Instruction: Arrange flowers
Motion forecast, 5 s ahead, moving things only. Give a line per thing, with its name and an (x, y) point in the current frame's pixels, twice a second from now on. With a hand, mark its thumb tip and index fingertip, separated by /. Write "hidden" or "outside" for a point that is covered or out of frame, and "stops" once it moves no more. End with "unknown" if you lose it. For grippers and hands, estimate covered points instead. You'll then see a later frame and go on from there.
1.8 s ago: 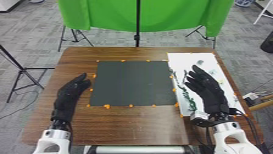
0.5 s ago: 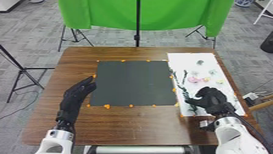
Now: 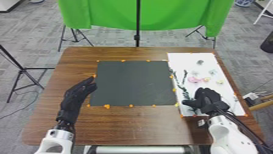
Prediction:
leafy green sprig: (190, 101) (189, 101) (191, 102) (185, 95) (156, 87) (121, 85) (114, 91) (114, 92) stops
left hand: (96, 86)/(93, 77) (97, 86)/(94, 78) (97, 87)/(95, 79) (88, 85)/(86, 77) (81, 83)/(78, 77) (81, 84)/(78, 77) (87, 84)/(84, 78) (88, 85)/(85, 78) stops
right hand: (183, 102)/(196, 97) (184, 103)/(192, 98) (187, 103)/(191, 97) (182, 94)/(186, 89) (153, 86)/(157, 81) (117, 83)/(122, 79) (110, 90)/(115, 85) (110, 88)/(117, 83) (110, 87)/(120, 82) (121, 92)/(130, 88) (116, 98)/(124, 94)

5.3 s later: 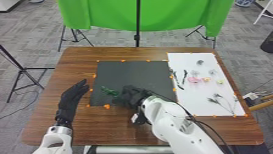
leafy green sprig: (114, 93) (114, 93) (113, 93) (110, 93) stops
thin branching sprig with buds: (224, 103) (224, 103) (224, 103) (224, 103) (224, 103) (224, 103) (224, 103) (224, 103) (224, 103) (222, 99) (171, 71)
right hand: (113, 101)/(121, 97) (119, 92)/(129, 88) (112, 99)/(121, 96) (107, 99)/(116, 96) (104, 99)/(113, 97) (105, 95)/(115, 94) (175, 64)/(181, 57) (214, 95)/(224, 90) (221, 103)/(227, 100) (221, 101)/(226, 98) (171, 75)/(175, 73)

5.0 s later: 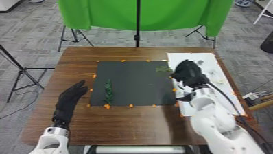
thin branching sprig with buds: (171, 71) (154, 80) (136, 88) (128, 93) stops
left hand: (87, 88)/(84, 80) (89, 88)/(86, 81) (90, 89)/(88, 81) stops
right hand: (171, 75)/(175, 73) (151, 83)/(156, 79) (131, 90)/(136, 86) (120, 91)/(128, 87) (125, 87)/(135, 84) (129, 91)/(137, 89) (125, 100)/(134, 98) (147, 80)/(156, 77) (171, 78)/(181, 75) (171, 80)/(180, 76) (175, 78)/(178, 75)

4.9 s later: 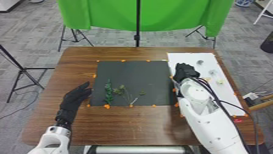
dark V-shaped sprig: (179, 78) (184, 79) (166, 85) (157, 91) (156, 92) (156, 92) (156, 92) (156, 92) (156, 92) (156, 92) hidden
pink flower: hidden hidden (194, 81) (194, 81) (194, 81) (194, 81) (194, 81) (194, 81) (184, 79) (143, 71) (104, 74)
left hand: (91, 90)/(89, 83) (91, 90)/(89, 83) (92, 90)/(90, 83) (94, 90)/(91, 83) (94, 90)/(91, 82) (94, 90)/(91, 82) (94, 90)/(91, 83) (93, 91)/(91, 83) (80, 88)/(76, 80) (69, 86)/(63, 79) (72, 87)/(66, 80)
right hand: (174, 78)/(177, 75) (178, 79)/(181, 76) (161, 83)/(165, 80) (152, 92)/(156, 88) (151, 94)/(157, 89) (163, 92)/(169, 86) (177, 89)/(182, 84) (191, 86)/(196, 81) (184, 80)/(187, 76) (144, 72)/(145, 68) (105, 75)/(104, 69)

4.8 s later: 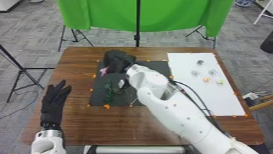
pink flower: (105, 71) (102, 79) (100, 87) (100, 93) (102, 95) stops
small peach flower: (206, 80) (206, 80) (206, 80) (206, 80) (206, 80) (206, 80) (206, 80) (206, 79) (177, 64) (135, 61) (111, 69)
left hand: (71, 87)/(65, 80) (73, 87)/(67, 80) (76, 88)/(69, 81) (77, 87)/(70, 80) (74, 87)/(68, 81) (74, 88)/(68, 81) (75, 88)/(69, 82) (75, 89)/(69, 82) (75, 89)/(69, 82) (76, 87)/(70, 81) (77, 86)/(71, 79)
right hand: (106, 72)/(105, 67) (103, 79)/(101, 74) (99, 87)/(97, 81) (99, 88)/(97, 82) (150, 58)/(152, 51) (197, 60)/(202, 55) (206, 79)/(210, 75) (205, 81)/(208, 77) (177, 66)/(178, 61) (136, 63)/(135, 58) (113, 71)/(110, 65)

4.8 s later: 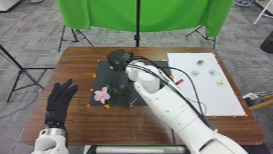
small peach flower: (112, 68) (109, 70) (106, 72) (108, 78) stops
small pale yellow flower: (220, 82) (220, 82) (220, 82) (220, 82) (220, 82) (220, 82) (220, 82) (220, 82) (218, 79) (187, 80) (147, 81)
right hand: (114, 70)/(110, 65) (111, 72)/(108, 67) (108, 74)/(106, 69) (112, 76)/(108, 69) (113, 65)/(111, 56) (140, 56)/(143, 48) (207, 74)/(213, 68) (219, 83)/(224, 78) (217, 81)/(220, 76) (187, 82)/(187, 77) (149, 83)/(147, 78)

